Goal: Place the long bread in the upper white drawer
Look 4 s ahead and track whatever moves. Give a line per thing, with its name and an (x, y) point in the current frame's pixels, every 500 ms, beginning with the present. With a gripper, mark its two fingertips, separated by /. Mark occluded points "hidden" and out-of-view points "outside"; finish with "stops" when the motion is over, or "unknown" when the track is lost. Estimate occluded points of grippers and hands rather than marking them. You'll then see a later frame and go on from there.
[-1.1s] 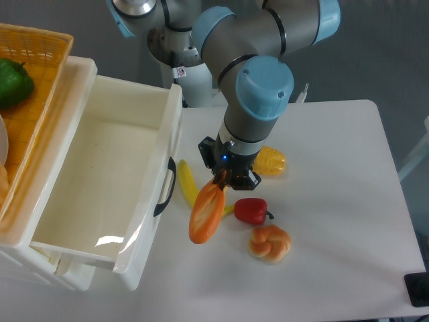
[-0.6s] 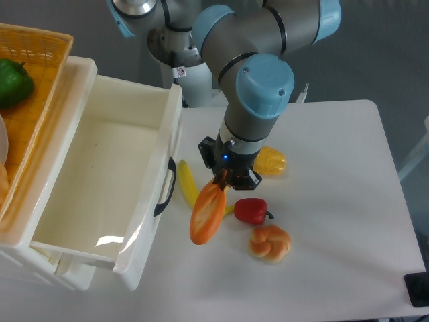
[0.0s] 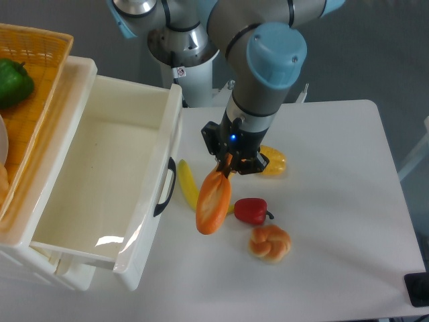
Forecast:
long orange bread: (220, 187) (203, 162) (170, 150) (131, 146) (112, 153) (104, 166) (121, 194) (127, 203) (127, 203)
gripper: (226, 173)/(226, 173) (209, 148)/(209, 148) (170, 130)/(170, 130) (130, 127)/(130, 127) (123, 147)/(107, 136) (118, 157)/(98, 143) (130, 167)/(92, 140) (151, 169)/(112, 144) (211, 172)/(171, 151)

